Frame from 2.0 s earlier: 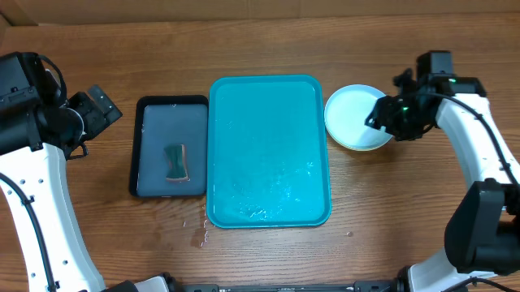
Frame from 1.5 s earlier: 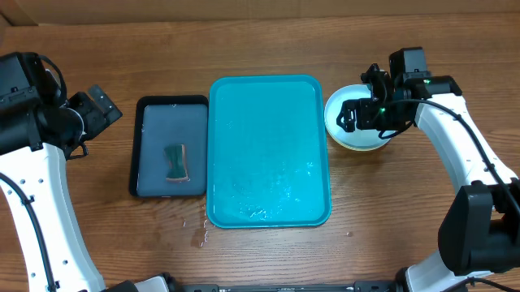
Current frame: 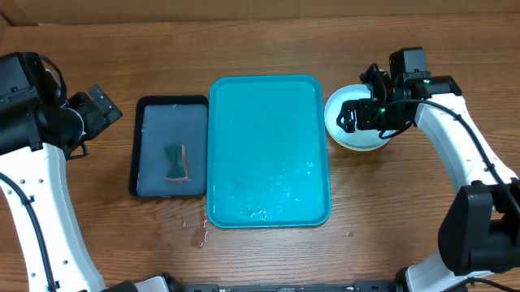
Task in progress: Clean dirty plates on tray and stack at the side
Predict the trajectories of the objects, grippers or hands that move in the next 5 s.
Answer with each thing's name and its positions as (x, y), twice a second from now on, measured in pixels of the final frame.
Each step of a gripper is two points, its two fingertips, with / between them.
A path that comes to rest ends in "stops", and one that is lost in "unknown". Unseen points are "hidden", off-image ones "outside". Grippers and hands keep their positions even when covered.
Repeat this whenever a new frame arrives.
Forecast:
robot's right gripper: (338, 124)/(371, 121) (339, 122)/(373, 119) (367, 107)/(413, 93) (411, 151)/(477, 126) (408, 182)/(473, 161) (395, 170)/(455, 153) (396, 159)/(452, 149) (389, 157)/(434, 153) (378, 165)/(422, 161) stops

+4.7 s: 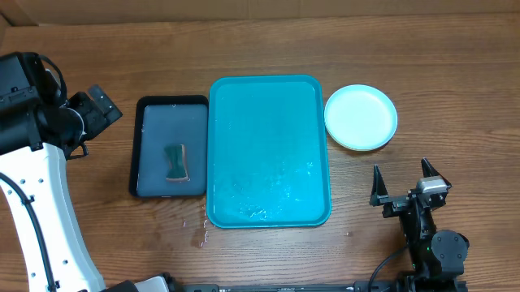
robot's left gripper: (75, 140)/(113, 109) (75, 140)/(113, 109) (75, 140)/(113, 109) (75, 140)/(113, 109) (71, 142)/(117, 112) (50, 183)/(106, 154) (34, 234)/(95, 208) (58, 265)/(115, 243) (56, 217)/(107, 204) (42, 192)/(101, 198) (76, 172)/(125, 173)

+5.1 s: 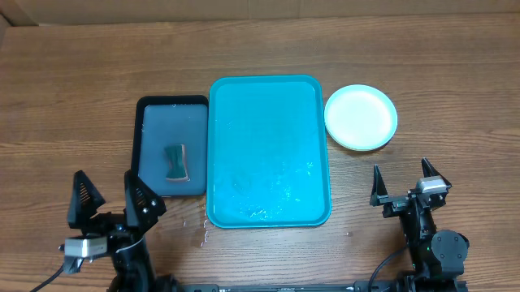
robot's left gripper: (82, 170)/(129, 170) (119, 172)/(155, 160) (123, 178)/(165, 169) (126, 176)/(170, 169) stops

